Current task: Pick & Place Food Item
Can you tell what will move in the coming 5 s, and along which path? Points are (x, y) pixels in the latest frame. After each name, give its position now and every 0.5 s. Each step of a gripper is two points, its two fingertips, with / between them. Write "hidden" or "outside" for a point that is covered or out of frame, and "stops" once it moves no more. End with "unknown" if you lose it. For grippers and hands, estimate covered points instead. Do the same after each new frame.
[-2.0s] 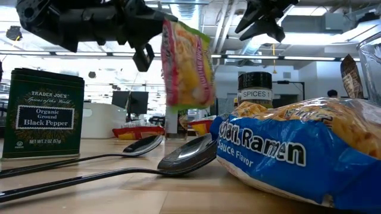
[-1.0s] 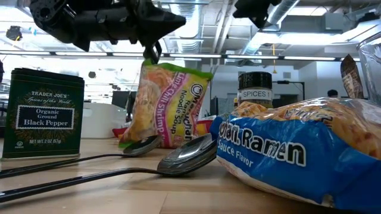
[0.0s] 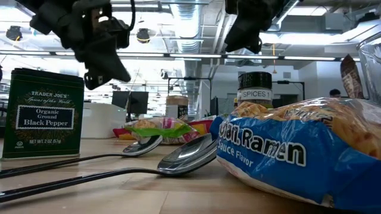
green and pink ramen packet: (162, 131) (162, 131) (162, 131) (161, 131) (162, 131) (163, 121) (163, 110) (161, 89) (157, 61) (157, 47) (165, 43)
robot's left gripper: (128, 82)/(128, 82) (122, 117)/(122, 115) (129, 119)/(128, 114) (138, 128)/(138, 124) (138, 130)/(139, 128) (143, 125)/(143, 125) (154, 92)/(154, 92) (159, 40)/(159, 40) (161, 19)/(161, 19) (162, 5)/(162, 5) (167, 0)/(167, 0)
robot's right gripper: (226, 43)/(226, 50) (225, 43)/(226, 50) (226, 43)/(226, 50) (225, 43)/(226, 50) (225, 43)/(226, 50) (225, 43)/(226, 50) (225, 42)/(225, 49) (213, 30)/(214, 37) (211, 25)/(211, 32) (210, 14)/(208, 28) (210, 7)/(206, 25)

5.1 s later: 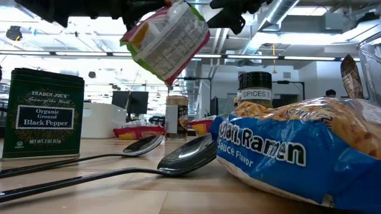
green and pink ramen packet: (167, 43) (175, 39) (181, 36) (180, 36) (183, 37) (198, 44) (214, 50) (233, 52) (256, 59) (277, 68) hidden
robot's left gripper: outside outside outside outside outside (181, 2)/outside (176, 4)/outside stops
robot's right gripper: (211, 7)/(207, 25) (222, 15)/(216, 33) (222, 16)/(217, 32) (220, 22)/(219, 26) (219, 24)/(219, 24) (225, 29)/(225, 29) (233, 21)/(233, 21) (246, 22)/(246, 22) (262, 39)/(262, 39) (281, 47)/(281, 47) (274, 58)/(274, 58)

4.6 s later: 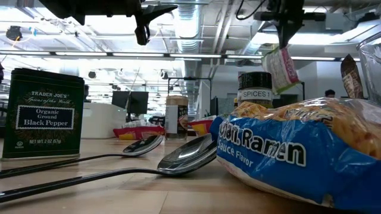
robot's left gripper: (176, 5)/outside (176, 5)/outside (176, 4)/outside (176, 4)/outside (176, 4)/outside (176, 4)/outside (176, 10)/outside (170, 34)/(170, 24) (151, 54)/(150, 44) (126, 51)/(122, 38) (108, 19)/outside
robot's right gripper: (282, 49)/(282, 49) (272, 65)/(272, 65) (262, 84)/(262, 84) (257, 91)/(257, 91) (256, 91)/(256, 91) (253, 92)/(258, 91) (246, 80)/(251, 79) (239, 55)/(244, 55) (240, 36)/(245, 36) (240, 20)/(245, 21) outside

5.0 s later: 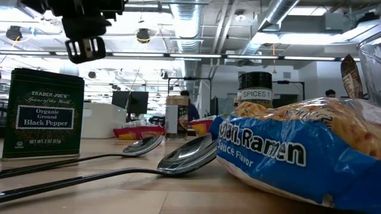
brown snack packet: (354, 95) (354, 95) (354, 95) (354, 95) (354, 95) (354, 95) (354, 95) (354, 95) (355, 95) (355, 96) (345, 92)
robot's left gripper: (108, 22)/(105, 2) (126, 9)/outside (133, 14)/outside (133, 13)/outside (132, 15)/outside stops
robot's right gripper: outside outside outside outside (337, 35)/(348, 34) (343, 44)/(354, 43) (336, 48)/(350, 46) (325, 55)/(352, 51) (330, 83)/(356, 78) (340, 84)/(359, 80) (349, 83)/(350, 82)

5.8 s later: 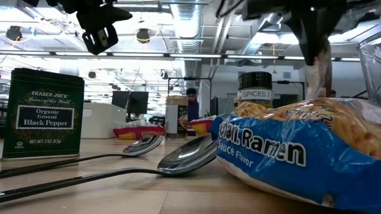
brown snack packet: (318, 81) (293, 48) (267, 14) hidden hidden hidden hidden hidden hidden hidden hidden
robot's right gripper: (309, 66)/(309, 66) (275, 33)/(275, 33) outside outside outside outside outside outside outside outside outside

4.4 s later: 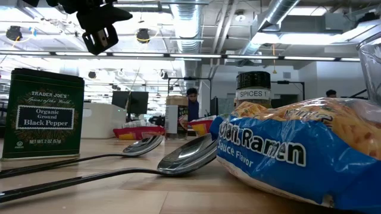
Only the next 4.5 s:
robot's left gripper: (130, 17)/outside (132, 18)/(128, 1) (132, 18)/(129, 1) outside outside outside outside (20, 1)/outside (25, 3)/outside (25, 3)/outside
robot's right gripper: outside outside outside outside (223, 0)/(230, 7) outside outside (215, 35)/(222, 38) (243, 59)/(254, 63) (233, 53)/(260, 64)

